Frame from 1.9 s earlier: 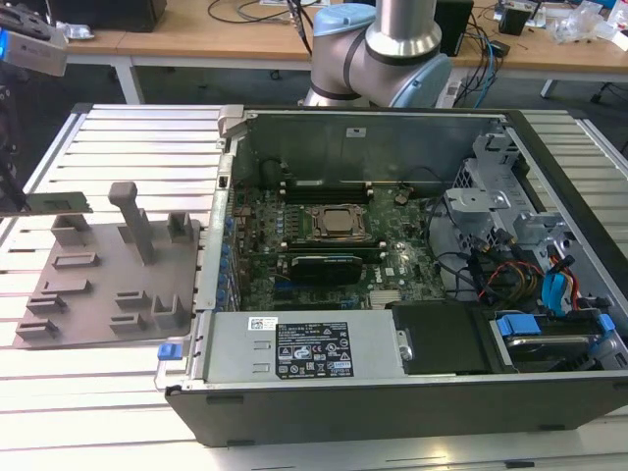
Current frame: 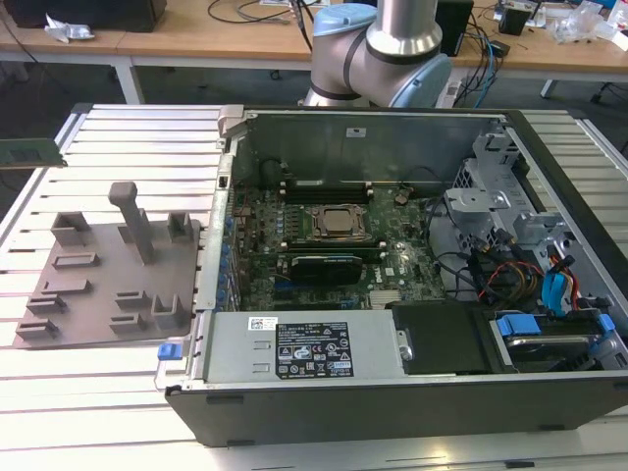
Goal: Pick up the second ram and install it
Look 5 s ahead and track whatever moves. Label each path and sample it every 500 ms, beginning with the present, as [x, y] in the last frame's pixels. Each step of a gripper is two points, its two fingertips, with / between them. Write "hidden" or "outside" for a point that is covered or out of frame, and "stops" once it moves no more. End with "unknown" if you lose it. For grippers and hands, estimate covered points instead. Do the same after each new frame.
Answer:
green RAM stick: [0, 154] [18, 153] [36, 153] [54, 152] [72, 151] [119, 154] [166, 158] [213, 161] [252, 164] [277, 167] [305, 171]
gripper: outside outside outside [28, 145]/[26, 147] [78, 148]/[76, 151] [127, 150]/[126, 153] [180, 152]/[179, 155] [227, 158]/[226, 160] [256, 161]/[256, 164] [278, 164]/[278, 167] [307, 170]/[307, 172]

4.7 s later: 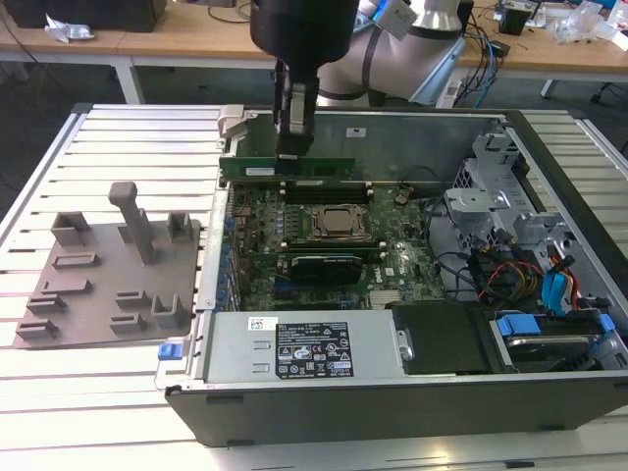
green RAM stick: [287, 169] [317, 173] [341, 176] [346, 176] [347, 177] [347, 193] [345, 205] [344, 214] [342, 214] [339, 215] [339, 221]
gripper: [290, 167]/[290, 169] [318, 168]/[318, 171] [344, 174]/[345, 176] [345, 174]/[346, 176] [345, 175]/[345, 178] [344, 192]/[344, 194] [343, 204]/[343, 206] [342, 211]/[342, 214] [340, 217]/[340, 219] [336, 213]/[337, 215] [335, 223]/[335, 225]

